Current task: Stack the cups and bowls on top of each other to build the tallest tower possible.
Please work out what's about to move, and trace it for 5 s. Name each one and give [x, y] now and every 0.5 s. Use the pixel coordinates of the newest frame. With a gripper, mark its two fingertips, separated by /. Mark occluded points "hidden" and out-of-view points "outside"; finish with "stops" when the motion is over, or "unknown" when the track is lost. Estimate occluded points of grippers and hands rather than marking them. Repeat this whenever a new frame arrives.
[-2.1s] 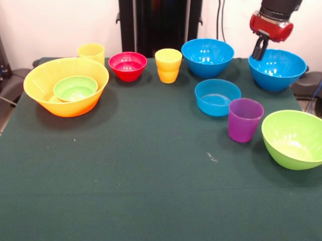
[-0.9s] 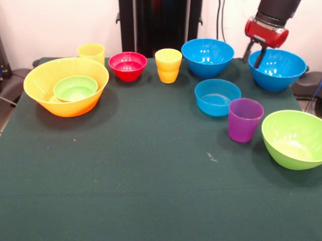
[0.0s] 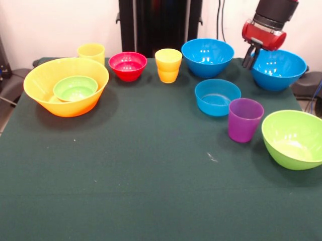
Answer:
robot gripper: [244, 67]/[249, 69] [242, 71]/[248, 73] [241, 71]/[259, 77] [247, 74]/[269, 78] [254, 80]/[277, 81] [265, 81]/[288, 80] [282, 76]/[307, 75] [297, 68]/[321, 65] [294, 60]/[321, 56] [294, 48]/[319, 48] [291, 48]/[313, 50]

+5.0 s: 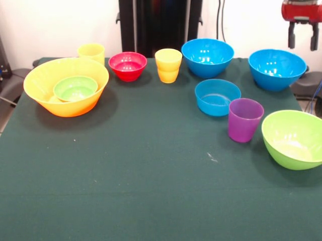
robot gripper: [291, 48]/[313, 50] [269, 60]/[287, 66] [262, 64]/[278, 71] [276, 57]/[294, 63] [290, 50]/[309, 55] [289, 52]/[307, 58] [283, 62]/[299, 68] [287, 63]/[304, 70] [301, 52]/[319, 60] [306, 51]/[321, 58] [306, 55]/[321, 63]

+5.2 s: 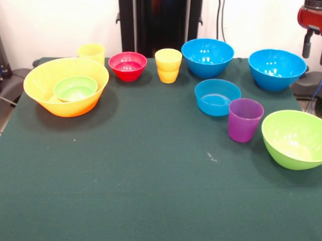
large blue bowl: [277, 69] [277, 69] [277, 69] [277, 69] [277, 69] [277, 69] [277, 69] [277, 69] [277, 69] [270, 69] [260, 70]
robot gripper: [305, 58]/[321, 65] [303, 64]/[320, 72] [300, 66]/[317, 73] [297, 66]/[313, 73] [291, 68]/[307, 76] [287, 71]/[302, 79] [284, 73]/[300, 81] [281, 77]/[296, 87] [277, 82]/[291, 93] [274, 87]/[286, 96] [272, 92]/[280, 96]

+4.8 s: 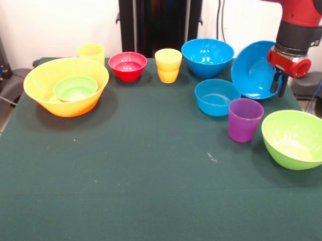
large blue bowl: [260, 70] [259, 70] [259, 70] [279, 61] [270, 50] [271, 48] [252, 45] [224, 33] [182, 34] [162, 34] [151, 34]
robot gripper: [272, 92]/[280, 96] [272, 92]/[279, 96] [271, 92]/[279, 96] [286, 63]/[291, 67] [284, 41]/[288, 44] [281, 34]/[284, 37] [262, 32]/[264, 35] [232, 21]/[234, 23] [189, 23]/[191, 26] [169, 23]/[171, 26] [157, 22]/[159, 25]

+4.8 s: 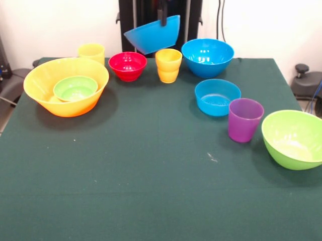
large blue bowl: [154, 35] [146, 32] [132, 31] [116, 30] [106, 30] [93, 30] [75, 38] [72, 44] [78, 50] [84, 53] [82, 54]
robot gripper: [162, 23]/[164, 26] [151, 20]/[153, 23] [134, 18]/[137, 20] [117, 17]/[120, 19] [105, 18]/[108, 20] [93, 19]/[95, 22] [75, 25]/[78, 28] [71, 31]/[73, 34] [79, 36]/[82, 39] [87, 39]/[90, 42] [84, 41]/[87, 44]

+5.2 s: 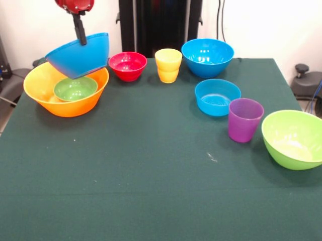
large blue bowl: [79, 55] [69, 60] [68, 68] [72, 74] stops
robot gripper: [81, 42]/[84, 45] [73, 47]/[76, 50] [70, 49]/[77, 52] [81, 53]/[94, 56] [103, 58]/[121, 61] [105, 56]/[123, 60] [125, 63]/[144, 68] [161, 85]/[182, 91] [169, 100]/[188, 109] [166, 104]/[183, 114] [165, 102]/[182, 113]

